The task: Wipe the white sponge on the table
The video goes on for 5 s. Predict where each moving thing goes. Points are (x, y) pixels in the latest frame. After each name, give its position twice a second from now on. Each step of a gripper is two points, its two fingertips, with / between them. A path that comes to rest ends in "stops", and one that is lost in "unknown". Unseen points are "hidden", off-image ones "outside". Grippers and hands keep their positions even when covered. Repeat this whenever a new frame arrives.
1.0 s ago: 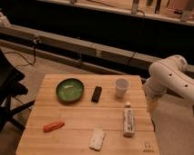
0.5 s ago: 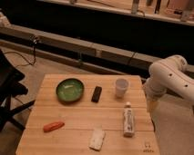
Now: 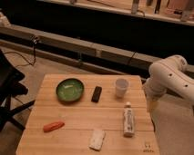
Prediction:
robot's right gripper: (149, 111)/(143, 90) (149, 111)/(143, 90) (149, 111)/(143, 89) (146, 114)/(139, 88) (142, 115)/(133, 88) (140, 115)/(131, 89) (137, 116)/(127, 89) (132, 116)/(122, 90) (128, 117)/(117, 92) (125, 118)/(113, 93) (120, 120)/(108, 96)

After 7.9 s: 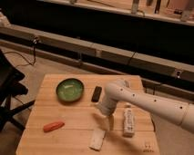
white sponge: (97, 140) (97, 140) (97, 140) (97, 140) (97, 140) (97, 140) (97, 140) (97, 140) (98, 139) (98, 137) (98, 133)
robot's right gripper: (107, 130)/(92, 109) (107, 131)/(92, 110) (107, 132)/(92, 111) (107, 137)/(90, 116) (106, 145)/(88, 124) (105, 150)/(88, 131) (99, 144)/(93, 136) (97, 141)/(95, 138) (97, 139)/(95, 136) (97, 136)/(95, 134) (97, 133)/(95, 131)

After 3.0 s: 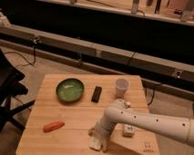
white sponge: (97, 140) (97, 140) (98, 139) (98, 137) (98, 133) (98, 130) (97, 129) (96, 126) (96, 123) (96, 121) (97, 118)
robot's right gripper: (99, 144)/(93, 136) (97, 141)/(95, 138) (97, 139)/(95, 136) (97, 136)/(95, 134) (97, 133)/(95, 131) (96, 130)/(94, 128) (95, 128)/(93, 126) (93, 126)/(92, 124) (93, 124)/(91, 122) (93, 121)/(91, 119) (94, 118)/(93, 116)

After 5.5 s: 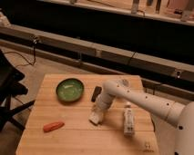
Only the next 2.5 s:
white sponge: (98, 115) (99, 114) (99, 114) (99, 113) (101, 112) (102, 110)
robot's right gripper: (96, 115)/(95, 113) (97, 115)/(95, 113) (97, 114)/(96, 112) (98, 114)/(96, 112) (99, 113)/(97, 111) (100, 111)/(99, 109)

